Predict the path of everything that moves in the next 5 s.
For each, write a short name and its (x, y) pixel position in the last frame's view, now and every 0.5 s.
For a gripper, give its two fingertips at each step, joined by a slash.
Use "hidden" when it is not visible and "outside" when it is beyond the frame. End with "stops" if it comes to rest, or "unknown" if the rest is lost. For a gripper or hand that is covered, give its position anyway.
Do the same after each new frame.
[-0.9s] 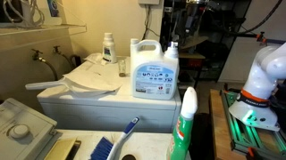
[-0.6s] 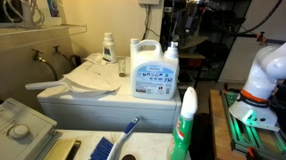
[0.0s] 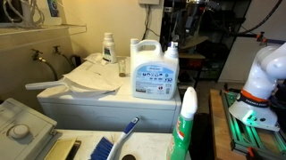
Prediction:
gripper: (192, 36)/(187, 37) (191, 36)/(186, 37) (168, 13)/(165, 11) (134, 5)/(132, 7) (112, 26)/(111, 33) (107, 29)/(105, 41) (105, 47)/(104, 57) (100, 65)/(98, 76) (96, 79)/(95, 89) (87, 84)/(86, 96) (88, 87)/(87, 97)

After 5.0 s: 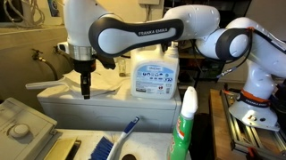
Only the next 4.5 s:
white dustpan: (81, 84) (81, 84) (77, 79) (85, 67) (95, 53) (105, 42) (124, 48) (136, 57) (140, 61) (140, 62)
small glass jar: (122, 68) (122, 68) (122, 68) (122, 68) (122, 68) (122, 68) (122, 68) (118, 69) (111, 71) (110, 71)
gripper: (88, 87)/(87, 97) (89, 92)/(89, 97) (85, 88)/(85, 89) (91, 68)/(91, 68) (102, 54)/(102, 54) (108, 48)/(108, 49) (123, 49)/(123, 50) (132, 62)/(131, 62) (136, 66)/(136, 67) (143, 66)/(139, 69)

